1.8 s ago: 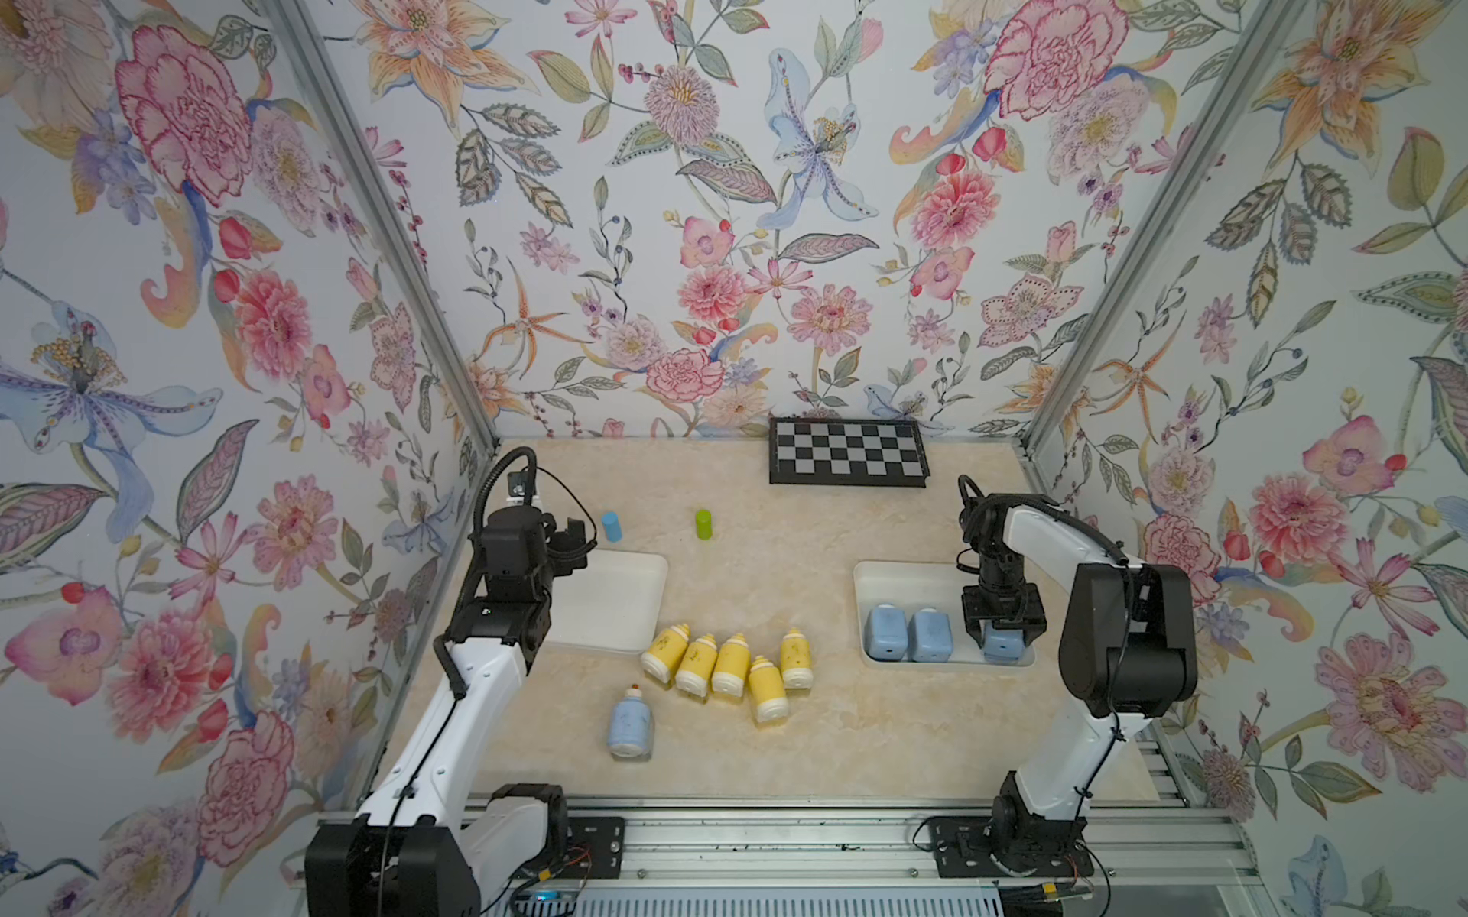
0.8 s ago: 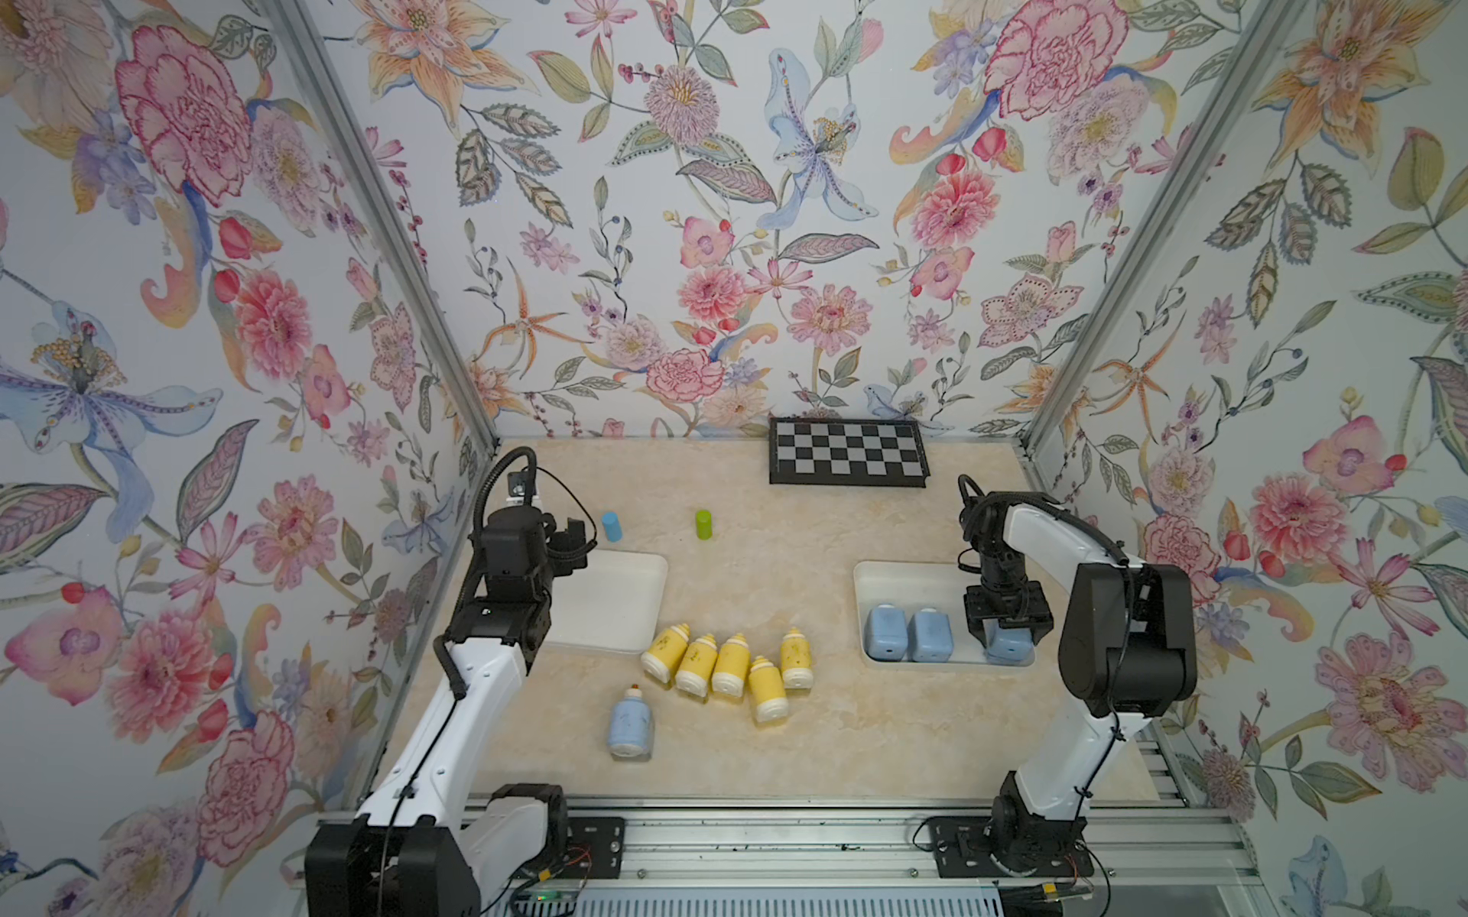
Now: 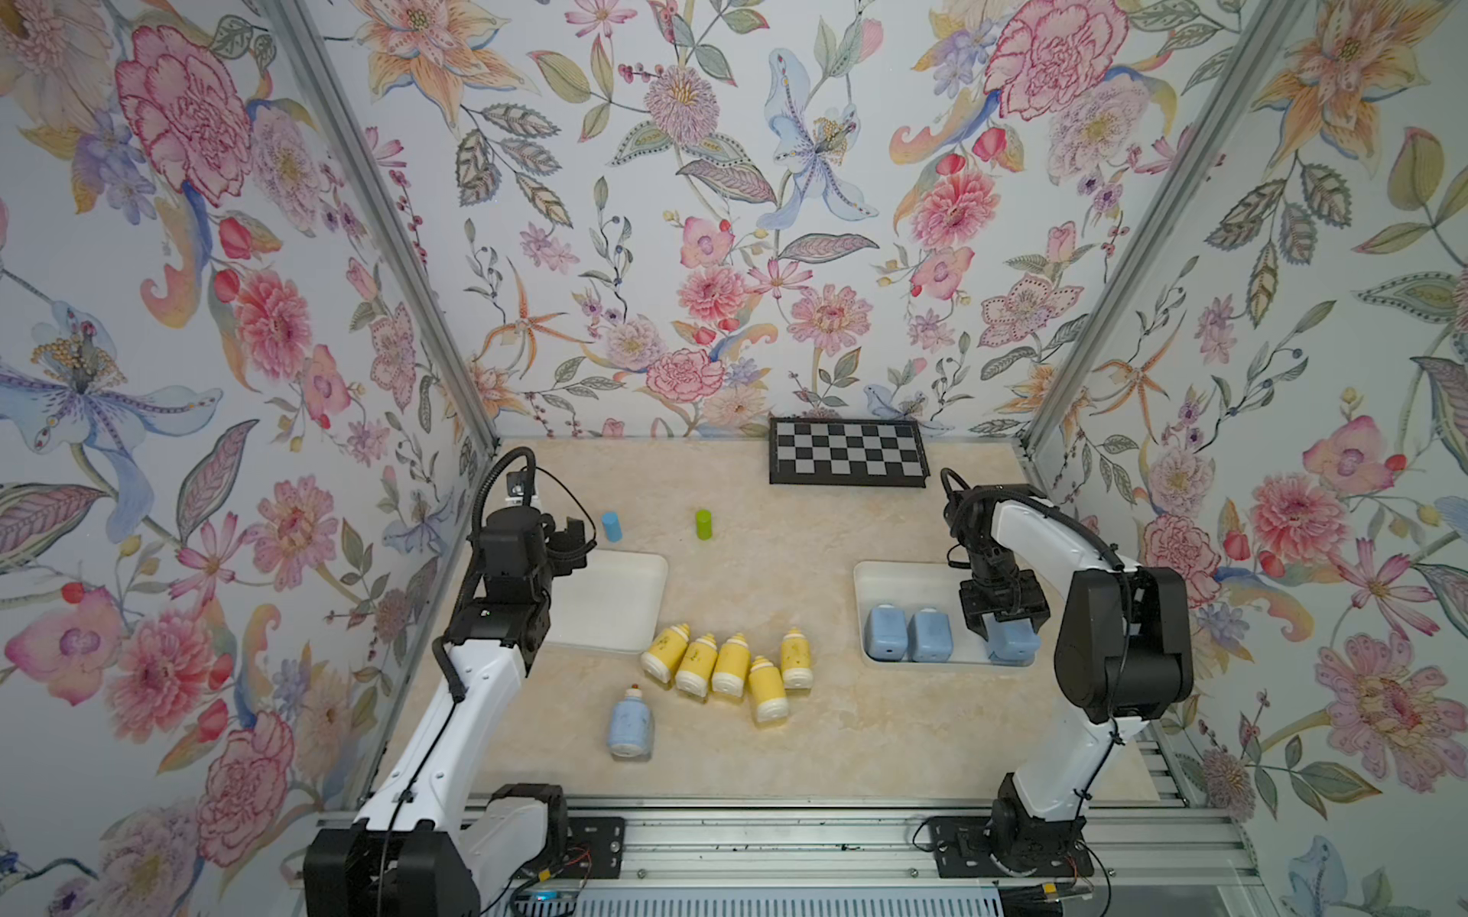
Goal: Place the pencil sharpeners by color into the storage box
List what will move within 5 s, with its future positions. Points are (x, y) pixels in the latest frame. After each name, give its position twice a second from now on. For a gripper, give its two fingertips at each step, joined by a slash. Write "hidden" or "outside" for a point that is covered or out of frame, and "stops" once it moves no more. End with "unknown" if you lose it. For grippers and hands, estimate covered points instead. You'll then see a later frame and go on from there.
blue pencil sharpener: (631, 724) (631, 724) (631, 724) (631, 724) (631, 724) (631, 724) (632, 725) (633, 724) (633, 722) (639, 711) (648, 692)
robot's left gripper: (499, 528)/(566, 522) (491, 529)/(558, 521) (451, 538)/(521, 522) (418, 551)/(488, 527) (416, 551)/(486, 525) (408, 551)/(479, 523) stops
robot's right gripper: (988, 638)/(1033, 632) (893, 573)/(942, 568) (734, 631)/(784, 622) (661, 683)/(714, 670) (628, 708)/(683, 696) (608, 737)/(663, 724) (606, 740)/(656, 730) (612, 741)/(651, 733) (613, 740)/(651, 733) (611, 734)/(650, 726) (621, 720)/(660, 711)

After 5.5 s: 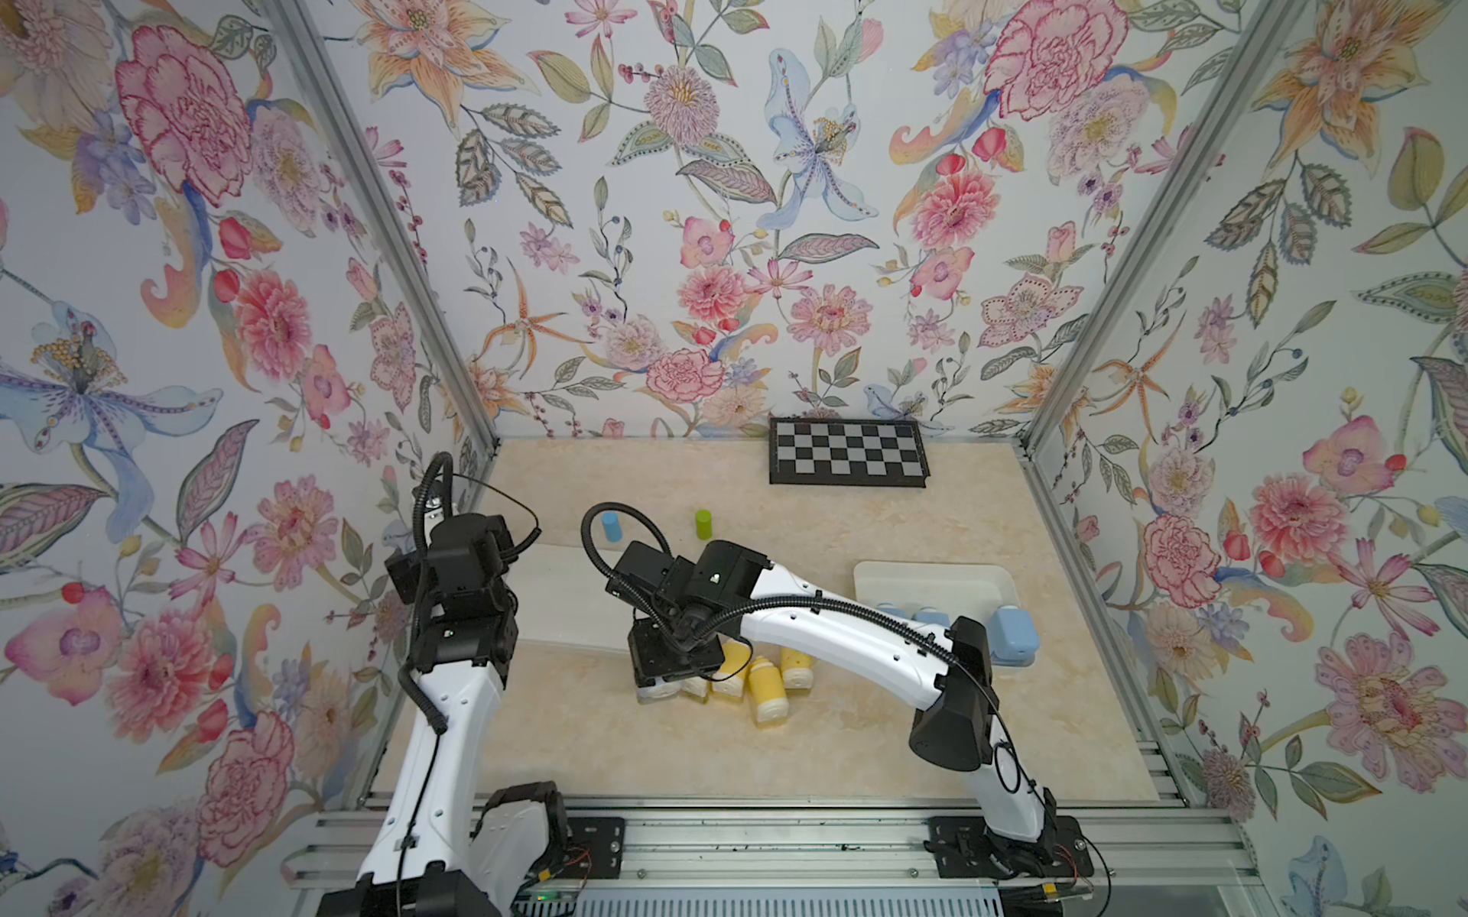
blue pencil sharpener: (658, 672) (767, 598) (890, 572) (971, 585) (983, 606) (982, 615) (978, 618) (977, 622) stops
robot's left gripper: (401, 552)/(473, 523) (408, 550)/(479, 522) (444, 539)/(513, 518) (489, 511)/(555, 498) (517, 503)/(583, 494) stops
robot's right gripper: (639, 678)/(678, 670) (744, 591)/(780, 590) (881, 572)/(918, 574) (957, 586)/(997, 591) (968, 614)/(1007, 617) (966, 620)/(1005, 622) (958, 624)/(996, 625) (957, 626)/(994, 628) stops

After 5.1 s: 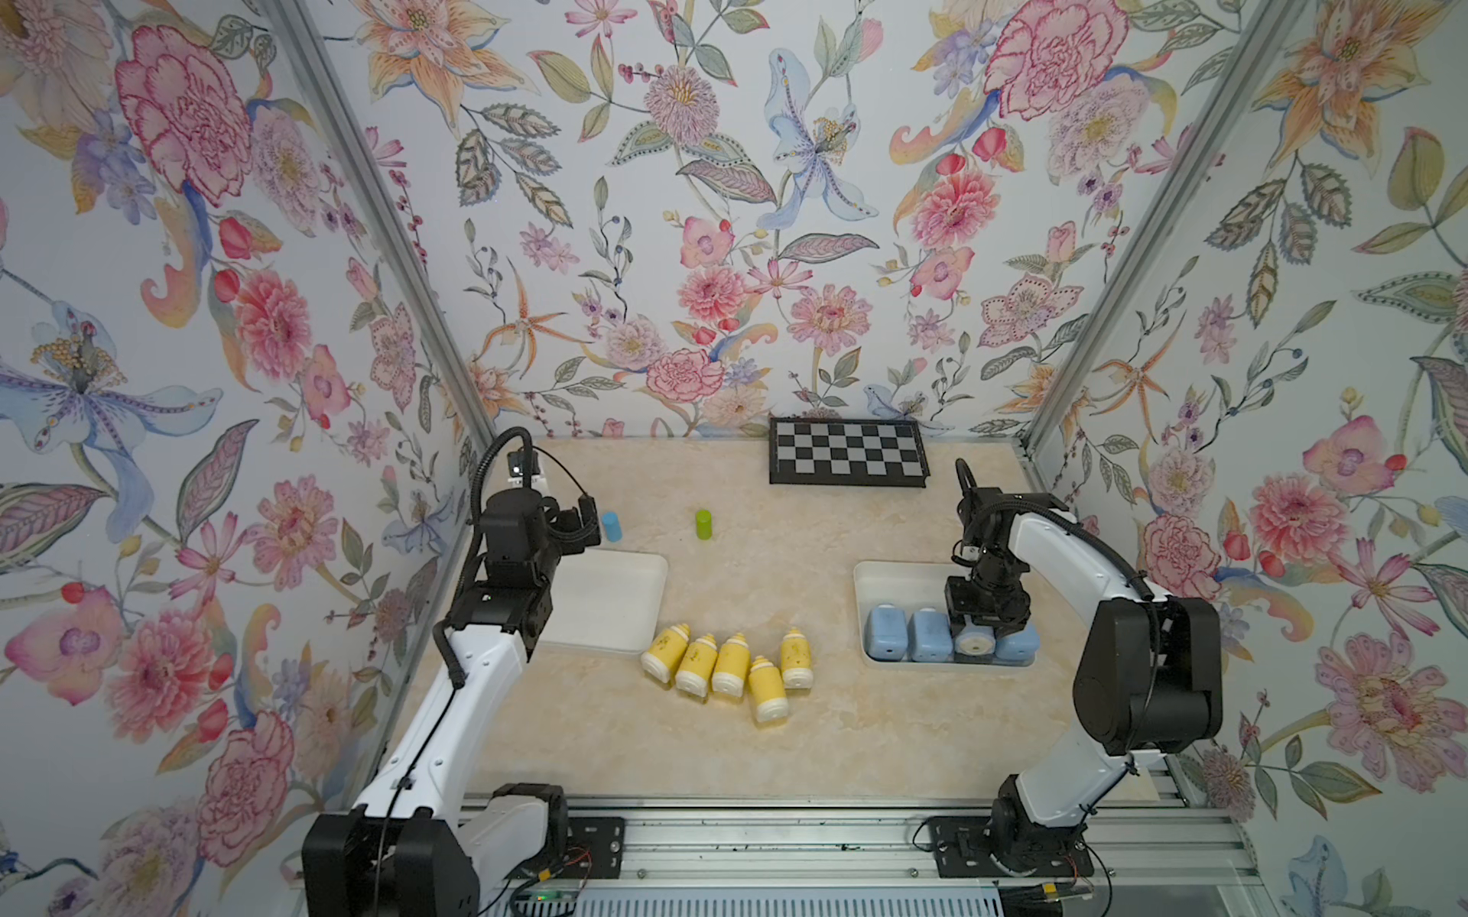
robot's left gripper: (521, 504)/(586, 497) (521, 504)/(586, 497) (521, 504)/(586, 497) (521, 504)/(586, 497) (521, 504)/(586, 497) (520, 518)/(584, 512) (504, 538)/(563, 532) (474, 561)/(527, 550) (475, 582)/(514, 573) (489, 589)/(514, 583) (488, 594)/(503, 590)
robot's right gripper: (954, 635)/(990, 637) (955, 637)/(991, 638) (955, 639)/(991, 641) (956, 640)/(997, 641) (960, 628)/(1002, 629) (869, 583)/(909, 582) (751, 564)/(785, 562) (684, 566)/(714, 567) (674, 584)/(704, 585) stops

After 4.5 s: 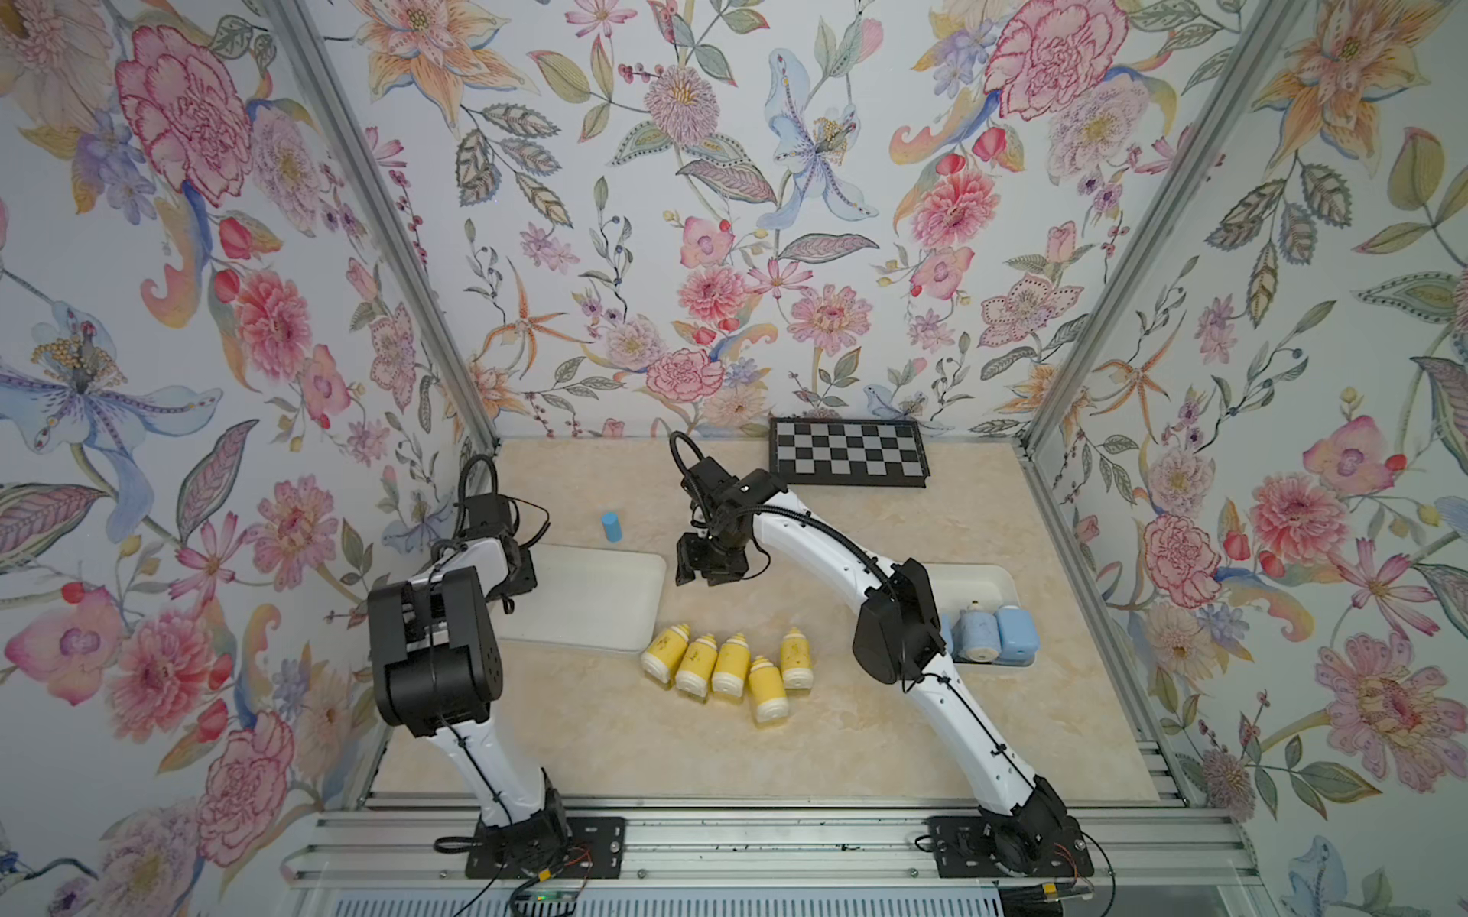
robot's left gripper: (489, 589)/(514, 583) (488, 594)/(503, 590) (490, 593)/(505, 589) (488, 590)/(513, 583) (467, 561)/(504, 550) (515, 570)/(556, 561) (601, 590)/(642, 590) (637, 614)/(679, 622) (643, 627)/(681, 636) (644, 636)/(681, 647) (647, 646)/(682, 657)
robot's right gripper: (677, 582)/(707, 583) (679, 580)/(709, 581) (683, 582)/(713, 583) (684, 574)/(715, 574) (692, 564)/(724, 564) (724, 554)/(758, 552) (763, 559)/(799, 557) (794, 571)/(832, 570) (809, 574)/(847, 575) stops

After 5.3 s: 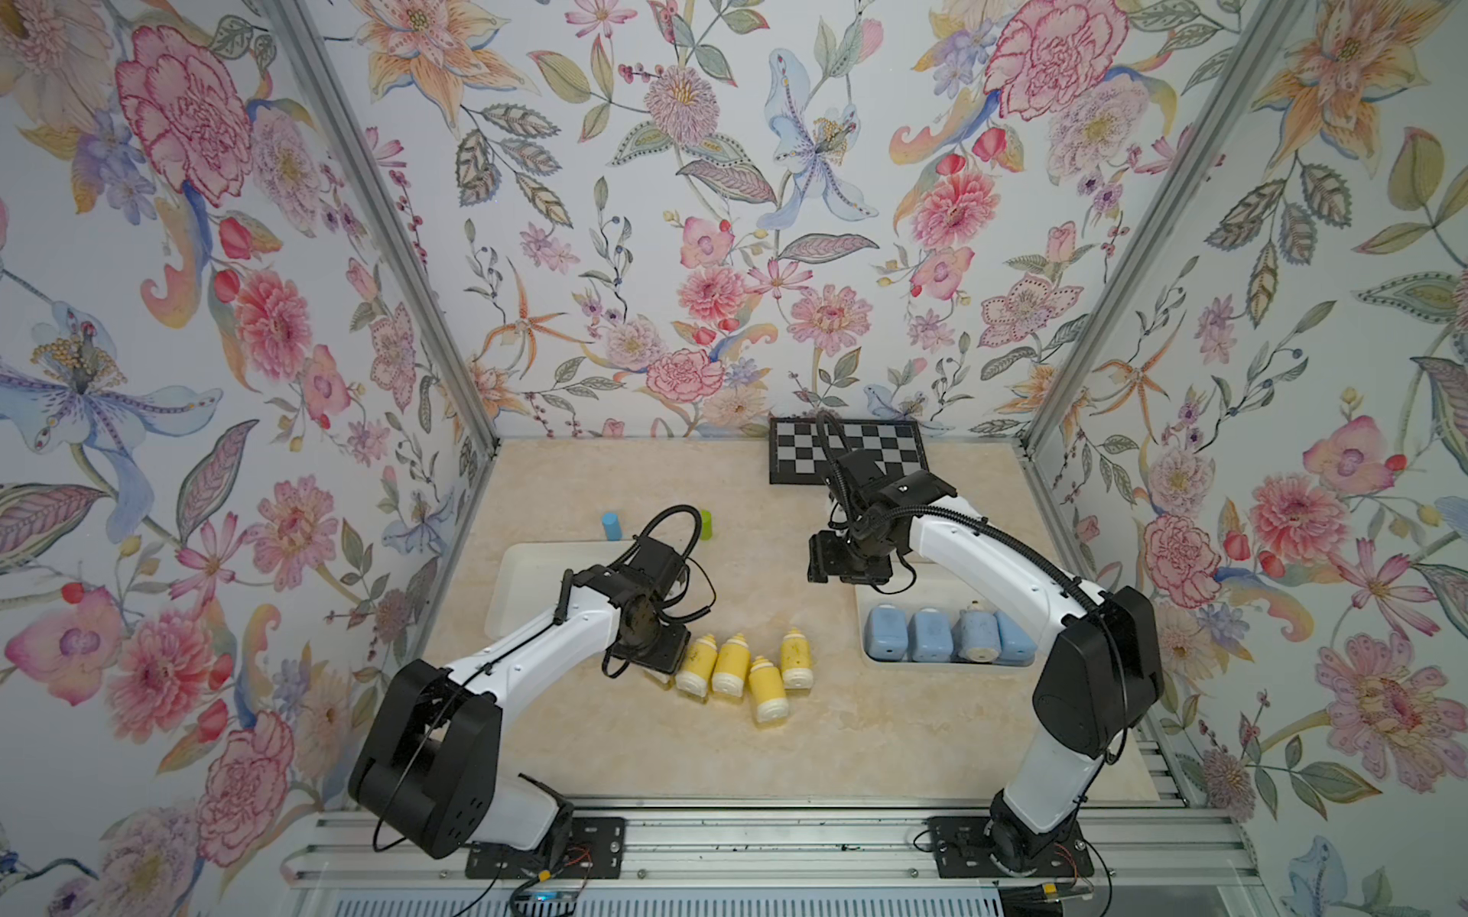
yellow pencil sharpener: (665, 653) (655, 647) (645, 641) (635, 635) (612, 602) (622, 585) (623, 588) (623, 600) stops
robot's left gripper: (647, 653)/(680, 663) (650, 654)/(677, 663) (641, 649)/(668, 657) (618, 634)/(647, 641) (593, 605)/(622, 605) (607, 587)/(634, 585) (609, 591)/(636, 589) (610, 604)/(637, 600) stops

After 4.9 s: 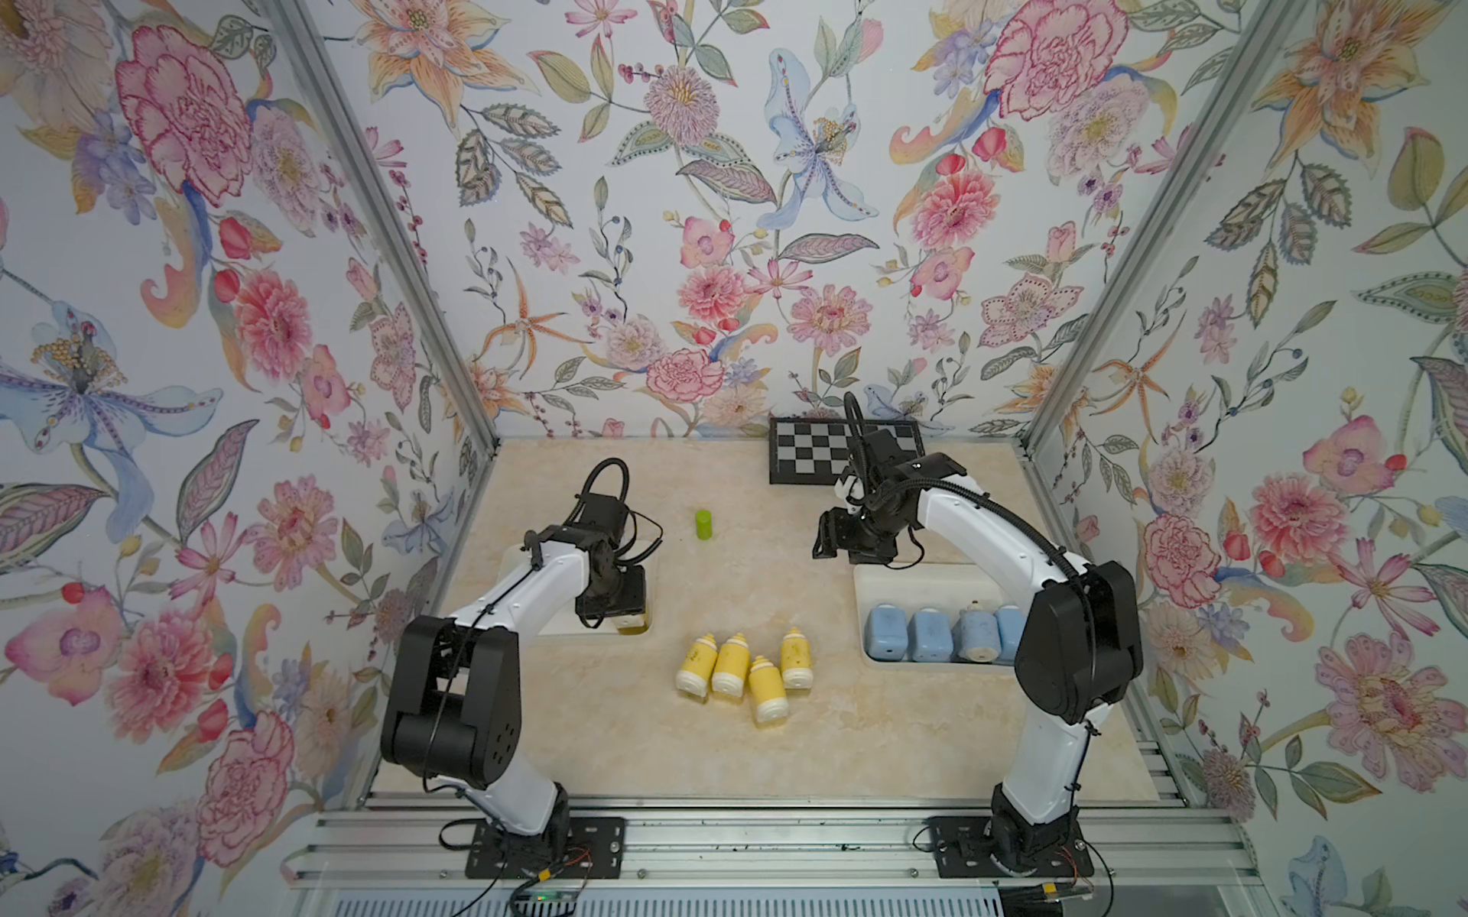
robot's left gripper: (616, 610)/(643, 606) (616, 608)/(647, 604) (615, 607)/(649, 603) (613, 600)/(648, 596) (599, 572)/(637, 568) (605, 577)/(646, 573) (666, 648)/(708, 651) (676, 661)/(714, 667) (679, 662)/(715, 669) (681, 665)/(709, 671) (671, 653)/(701, 659)

